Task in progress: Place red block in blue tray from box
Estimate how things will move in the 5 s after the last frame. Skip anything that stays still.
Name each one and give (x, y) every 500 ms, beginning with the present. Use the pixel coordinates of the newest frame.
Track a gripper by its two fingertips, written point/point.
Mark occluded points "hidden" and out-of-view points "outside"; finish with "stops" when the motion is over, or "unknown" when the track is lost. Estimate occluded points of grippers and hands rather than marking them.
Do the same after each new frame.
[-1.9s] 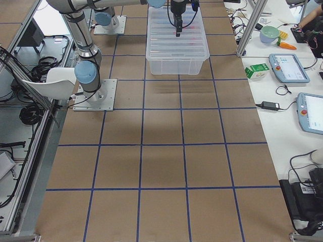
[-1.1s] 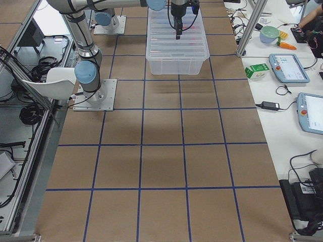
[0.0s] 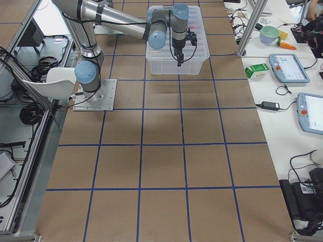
clear plastic box lid: (177, 32) (177, 35) (178, 39) (178, 42) (177, 46) (177, 51) (177, 54) stops
right gripper: (179, 67)/(179, 65) (180, 72)/(180, 70) (181, 77)/(181, 75) (182, 83)/(182, 81) (181, 88)/(181, 86) (181, 93)/(181, 91) (180, 96)/(180, 94) (181, 95)/(181, 93) (177, 80)/(177, 78) (174, 66)/(174, 64) (175, 54)/(175, 52)
left gripper: outside outside outside outside outside (173, 10)/(173, 8) (172, 14)/(172, 12) (173, 20)/(173, 17) (173, 23)/(173, 20) (174, 26)/(174, 24) (174, 25)/(174, 24)

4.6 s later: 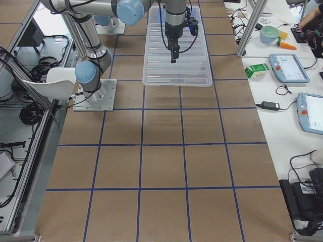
right gripper: (173, 63)/(173, 61) (176, 52)/(176, 50) (179, 41)/(179, 39) (177, 41)/(177, 39) (175, 41)/(175, 39) (174, 42)/(174, 40) (176, 45)/(176, 43) (179, 48)/(179, 46) (178, 63)/(178, 61) (176, 81)/(176, 79) (175, 93)/(175, 91)
left gripper: (174, 26)/(174, 24) (175, 25)/(175, 23) (176, 24)/(176, 23) (176, 21)/(176, 20) (176, 18)/(176, 17) (175, 16)/(175, 15) outside outside outside outside outside

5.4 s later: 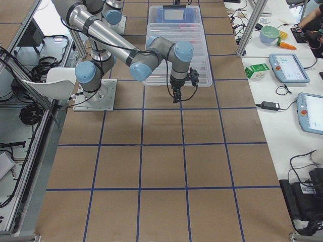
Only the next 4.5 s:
clear plastic box lid: (177, 54) (177, 53) (177, 47) (178, 41) (178, 36) (177, 33) stops
right gripper: (175, 103)/(175, 101) (175, 100)/(175, 98) (177, 93)/(177, 90) (179, 84)/(179, 82) (180, 77)/(180, 75) (181, 72)/(181, 70) (182, 66)/(182, 64) (184, 58)/(184, 56) (176, 42)/(176, 40) (174, 37)/(174, 35)

